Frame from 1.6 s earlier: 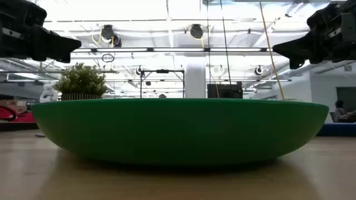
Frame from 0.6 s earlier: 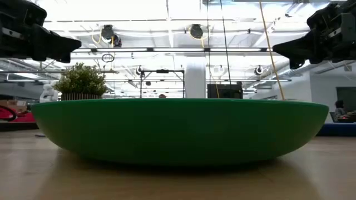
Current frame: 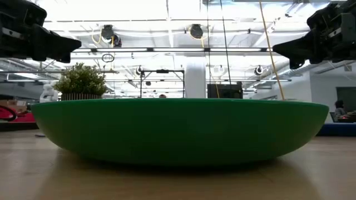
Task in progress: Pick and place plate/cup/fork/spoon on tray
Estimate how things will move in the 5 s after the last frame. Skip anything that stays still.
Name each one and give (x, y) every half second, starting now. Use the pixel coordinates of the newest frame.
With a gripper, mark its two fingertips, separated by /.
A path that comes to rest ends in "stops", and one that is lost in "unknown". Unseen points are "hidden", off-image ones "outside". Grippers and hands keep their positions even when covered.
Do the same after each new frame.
robot's left gripper: (80, 46)/(80, 46) (80, 46)/(80, 46) (80, 46)/(80, 46) (80, 46)/(80, 46) (80, 46)/(80, 46) (81, 38)/(81, 38) outside outside outside outside outside
robot's right gripper: (276, 52)/(276, 52) (276, 52)/(276, 52) (276, 52)/(276, 52) (276, 52)/(276, 52) (276, 52)/(276, 52) (276, 52)/(276, 52) (276, 50)/(276, 50) (276, 42)/(276, 42) (276, 43)/(276, 43) (276, 44)/(276, 44) (276, 46)/(276, 46)

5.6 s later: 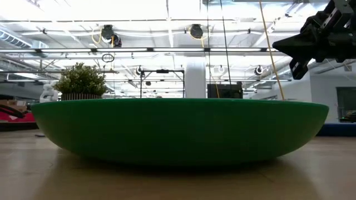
translucent green cup: hidden hidden hidden hidden hidden hidden (143, 19) (158, 27) (177, 37) (196, 47) (193, 81)
robot's left gripper: outside outside outside outside outside outside outside outside (175, 10)/(174, 10) (187, 40)/(187, 40) (184, 76)/(184, 76)
robot's right gripper: (276, 49)/(276, 49) (276, 49)/(276, 49) (276, 50)/(276, 50) (276, 52)/(276, 52) (276, 52)/(276, 52) (276, 51)/(276, 51) (272, 59)/(272, 59) (266, 58)/(266, 58) (264, 54)/(264, 54) (264, 55)/(264, 55) (266, 63)/(266, 63)

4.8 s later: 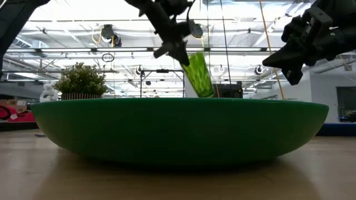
translucent green cup: (197, 74) (187, 91) (185, 94) (182, 98) (182, 100) (184, 100) (187, 100) (188, 101) stops
robot's left gripper: (189, 66)/(188, 66) (179, 80)/(179, 80) (176, 84)/(175, 84) (173, 85)/(172, 85) (177, 91)/(175, 92) (184, 87)/(181, 88) (185, 85)/(181, 88) (182, 85)/(180, 88) (188, 82)/(187, 84) (187, 78)/(186, 81) (191, 70)/(190, 71)

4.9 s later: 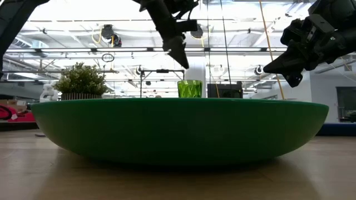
green plate: (180, 132) (180, 132) (180, 132) (180, 132) (180, 132) (180, 132) (180, 132) (180, 120) (181, 108) (185, 97) (200, 85)
robot's left gripper: (188, 67)/(188, 69) (195, 100)/(194, 101) (197, 112)/(197, 112) (188, 108)/(188, 108) (180, 84)/(180, 85) (171, 79)/(171, 79) (142, 86)/(142, 86) (111, 75)/(111, 75) (112, 70)/(111, 70) (117, 66)/(117, 66) (120, 64)/(120, 64)
robot's right gripper: (265, 65)/(265, 65) (265, 66)/(265, 66) (265, 66)/(265, 66) (265, 66)/(265, 66) (268, 78)/(268, 79) (300, 53)/(284, 62) (337, 76)/(300, 81) (296, 125)/(270, 119) (280, 124)/(278, 124) (271, 54)/(271, 54) (237, 27)/(237, 27)

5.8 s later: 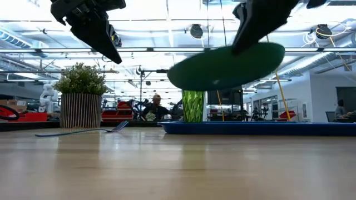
green plate: (226, 67) (244, 92) (249, 102) (254, 108) (257, 109) (259, 113) (261, 118) stops
robot's right gripper: (235, 53)/(235, 53) (241, 82)/(241, 82) (240, 96)/(240, 96) (241, 101)/(241, 101) (244, 102)/(244, 102) (248, 103)/(248, 103) (248, 104)/(248, 102) (249, 106)/(249, 104) (253, 107)/(252, 104) (254, 108)/(254, 105) (262, 115)/(261, 111)

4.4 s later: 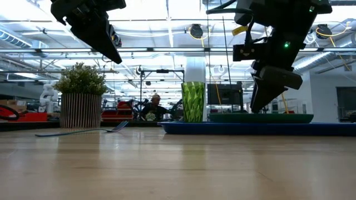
metal fork: (83, 131) (83, 131) (83, 131) (83, 131) (83, 131) (83, 131) (83, 131) (83, 131) (88, 129) (96, 127) (138, 87)
robot's left gripper: (121, 63)/(121, 63) (121, 63)/(121, 63) (121, 65)/(121, 64) (119, 76)/(121, 73) (107, 98)/(115, 98) (99, 102)/(107, 103) (87, 121)/(95, 124) (92, 131)/(100, 133) (94, 131)/(100, 133) (108, 129)/(109, 129) (151, 88)/(151, 87)
robot's right gripper: (254, 107)/(253, 104) (264, 116)/(263, 113) (252, 113)/(252, 109) (252, 85)/(252, 85) (269, 63)/(268, 68) (290, 43)/(286, 54) (291, 43)/(286, 56) (268, 52)/(264, 62) (251, 61)/(247, 70) (251, 69)/(247, 77) (278, 69)/(273, 77)

